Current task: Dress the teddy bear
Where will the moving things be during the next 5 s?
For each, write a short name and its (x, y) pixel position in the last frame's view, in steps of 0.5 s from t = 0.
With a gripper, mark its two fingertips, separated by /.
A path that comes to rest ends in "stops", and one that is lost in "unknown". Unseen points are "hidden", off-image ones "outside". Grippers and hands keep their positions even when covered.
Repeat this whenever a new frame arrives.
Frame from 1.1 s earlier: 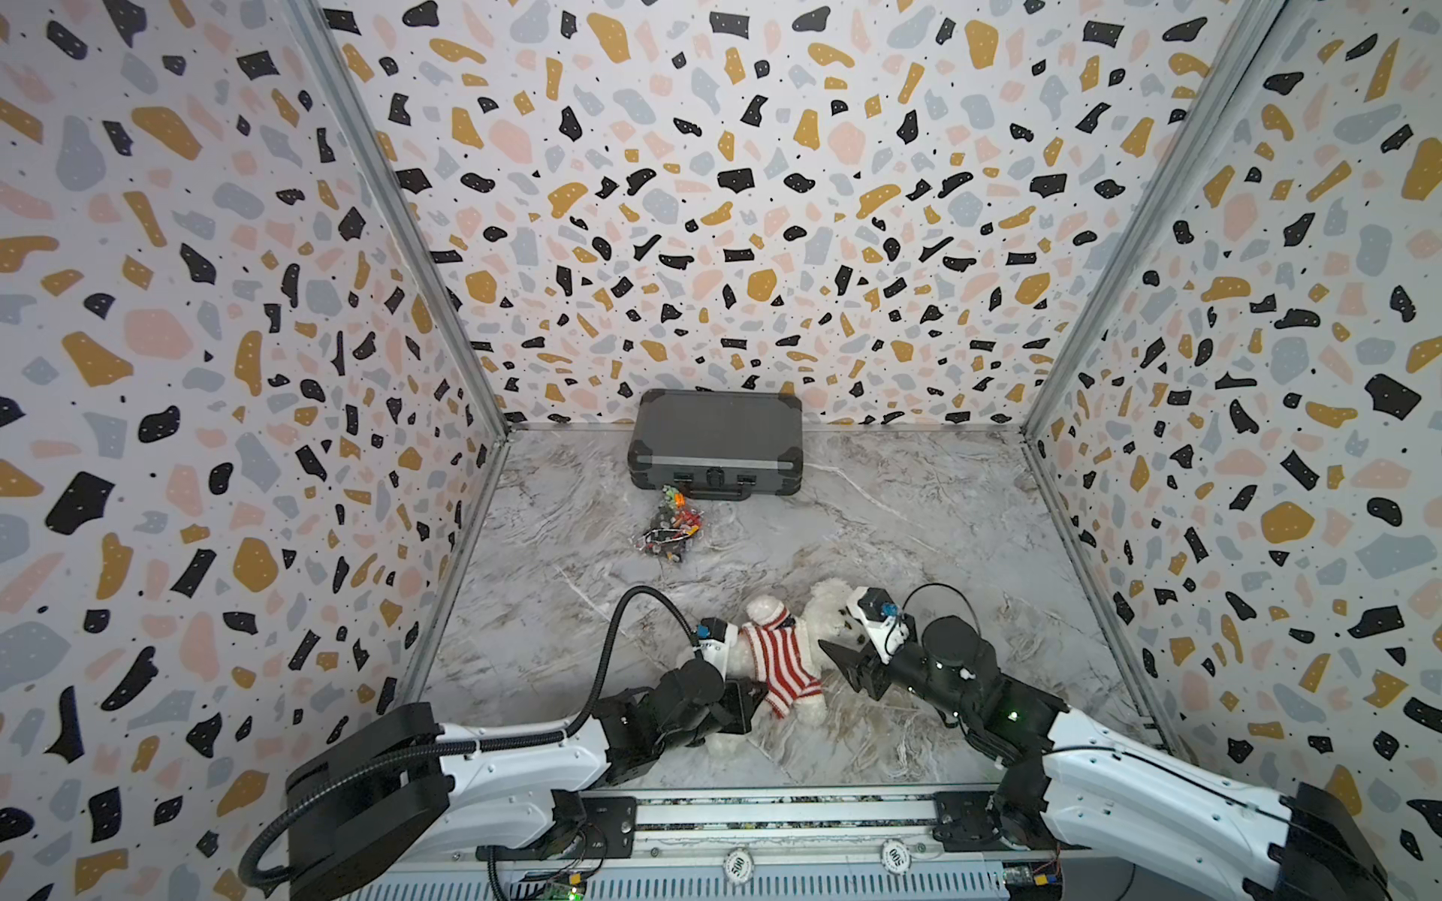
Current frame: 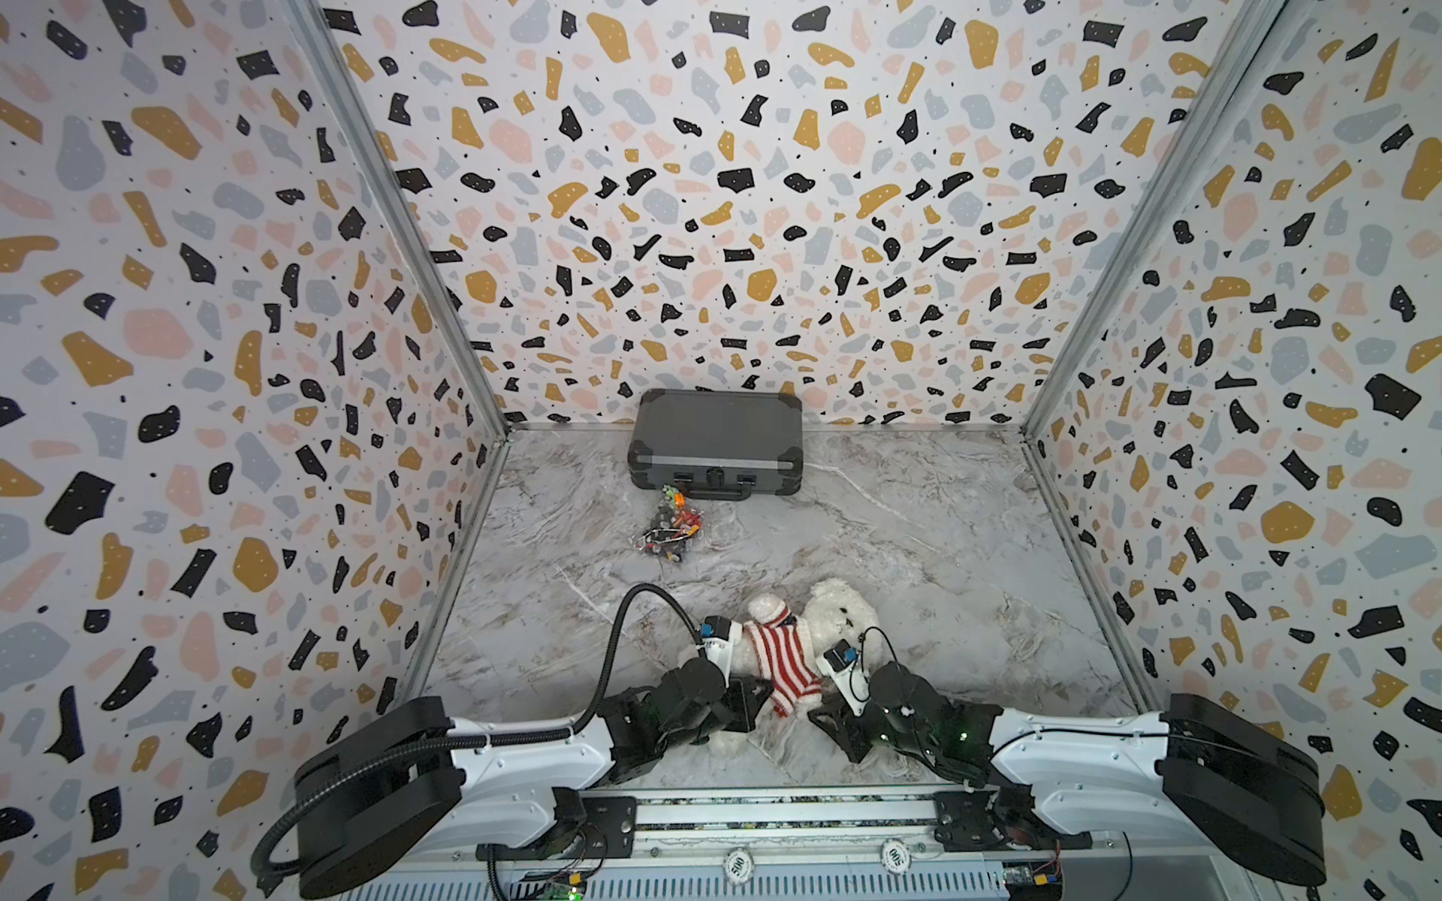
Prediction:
white teddy bear in striped shirt: (786, 658) (789, 651) (793, 651) (795, 650) (802, 645) (807, 636) stops
red and white striped shirt: (782, 662) (784, 655) (795, 649) (801, 644) (806, 638) (807, 630) stops
robot's left gripper: (771, 687)/(771, 687) (769, 688)/(769, 688) (763, 650)/(776, 653) (766, 621)/(777, 624) (751, 647)/(759, 650) (746, 661)/(753, 663) (741, 615)/(753, 617) (747, 594)/(761, 597) (736, 590)/(752, 593) (652, 553)/(696, 554) (568, 548)/(629, 530)
robot's right gripper: (810, 715)/(817, 708) (831, 683)/(832, 682) (837, 678)/(838, 677) (842, 677)/(844, 676) (849, 663)/(850, 662) (859, 644)/(864, 642) (855, 635)/(871, 628) (847, 624)/(862, 619) (847, 613)/(866, 606) (885, 577)/(932, 566) (926, 549)/(983, 546)

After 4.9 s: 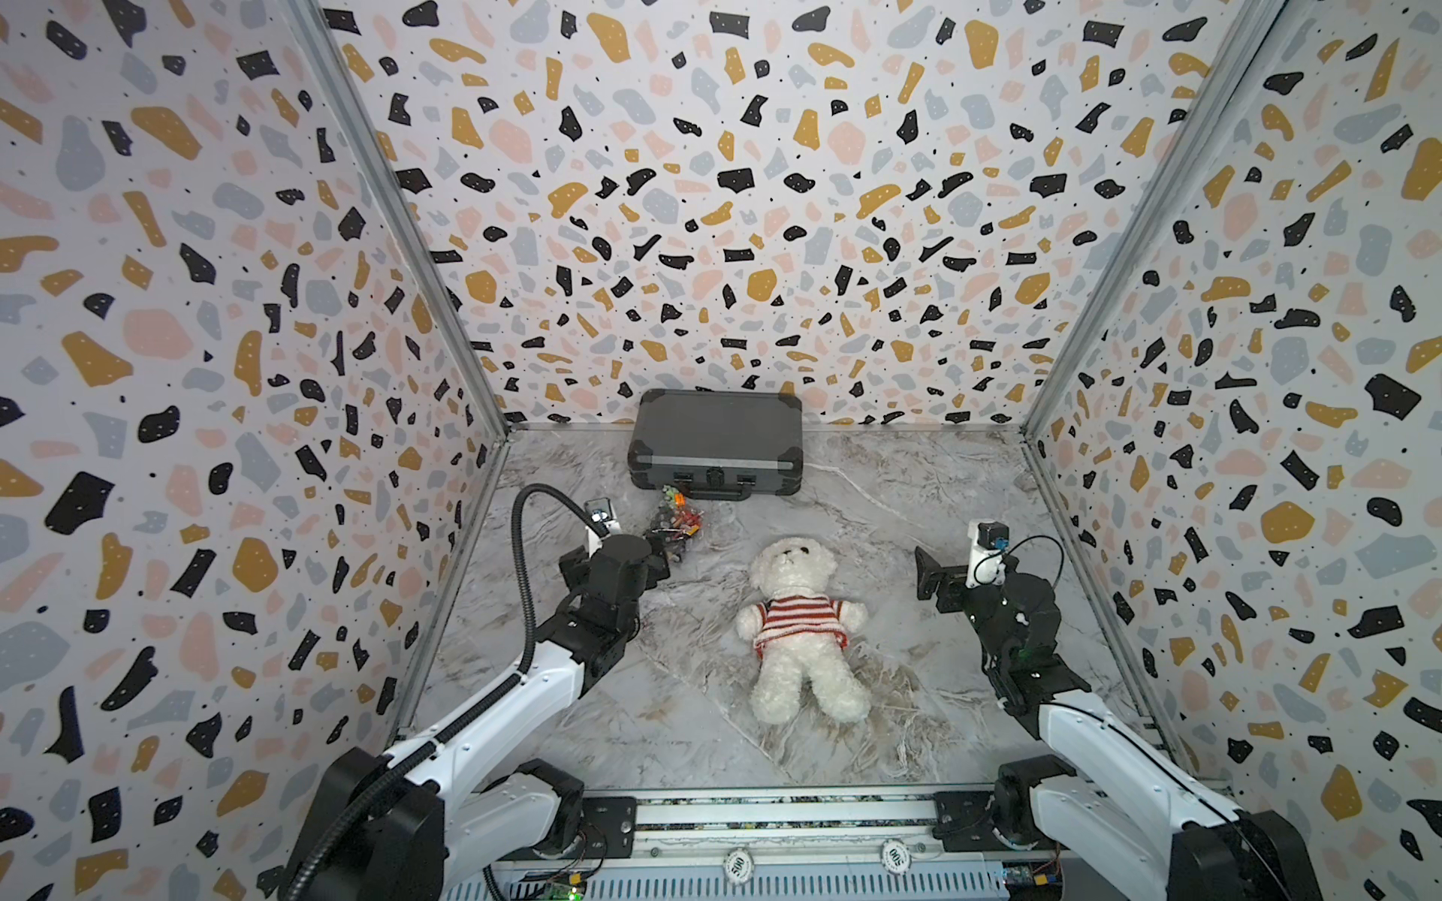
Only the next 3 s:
robot's left gripper: (586, 547)/(647, 535) (535, 559)/(597, 540) (538, 568)/(600, 556) stops
robot's right gripper: (919, 549)/(975, 544) (942, 546)/(1002, 546) (941, 560)/(999, 560) stops

